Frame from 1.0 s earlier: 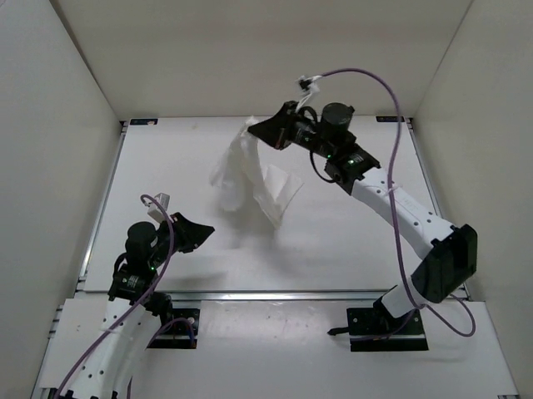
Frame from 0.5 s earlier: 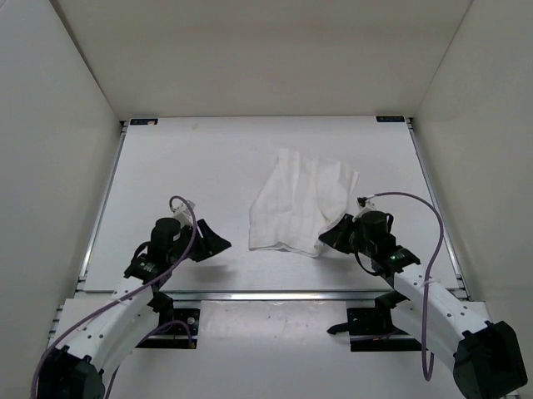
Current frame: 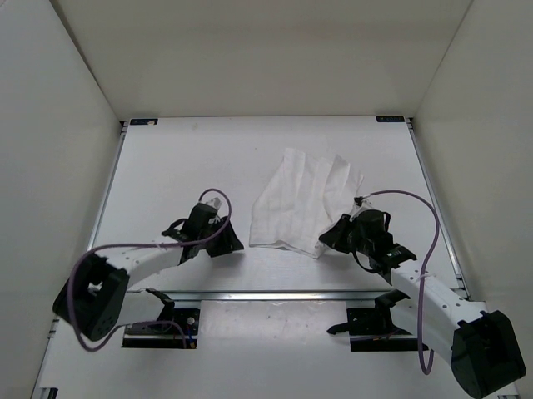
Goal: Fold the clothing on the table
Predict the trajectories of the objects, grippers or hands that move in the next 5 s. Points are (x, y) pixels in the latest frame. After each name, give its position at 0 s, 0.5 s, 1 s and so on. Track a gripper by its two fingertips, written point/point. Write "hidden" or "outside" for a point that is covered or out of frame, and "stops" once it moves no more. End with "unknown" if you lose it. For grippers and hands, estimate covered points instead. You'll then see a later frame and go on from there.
white pleated skirt: (302, 203) (304, 201) (286, 181) (274, 167) (265, 157) (263, 175) (267, 207) (270, 216) (272, 225) (271, 221) (274, 214)
robot's left gripper: (231, 250)/(243, 246) (256, 231)/(259, 230) (248, 177)/(248, 177) (207, 152)/(207, 152) (206, 114)/(206, 114) (213, 238)/(228, 236) (223, 255)/(237, 253) (225, 233)/(225, 233) (217, 258)/(217, 258) (216, 222)/(216, 222) (209, 180)/(221, 171)
robot's right gripper: (321, 237)/(321, 237) (324, 235)/(324, 235) (332, 184)/(332, 184) (319, 163)/(319, 163) (303, 121)/(303, 121) (314, 239)/(314, 239) (314, 233)/(314, 233) (320, 226)/(320, 226) (327, 253)/(327, 253) (327, 235)/(327, 235) (328, 174)/(336, 180)

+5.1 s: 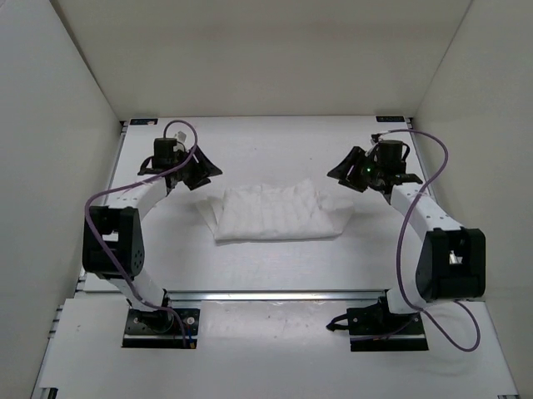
white pleated skirt: (275, 213) (275, 213) (277, 210) (281, 206) (266, 204) (261, 205) (261, 200) (261, 199) (255, 199) stops
robot's left gripper: (209, 180)/(221, 170) (210, 232)/(226, 224) (215, 239)/(230, 232) (239, 230)/(239, 230) (244, 223)/(244, 223) (234, 224)/(245, 218) (213, 228)/(228, 219) (202, 235)/(221, 227) (202, 241)/(220, 233) (205, 242)/(225, 237) (202, 241)/(223, 237)
robot's right gripper: (329, 175)/(337, 180) (331, 229)/(342, 236) (326, 226)/(333, 233) (335, 200)/(335, 200) (259, 196)/(259, 196) (243, 220)/(249, 218) (276, 198)/(283, 196) (272, 203)/(272, 203) (243, 205)/(243, 205) (277, 189)/(279, 188) (343, 205)/(348, 204)

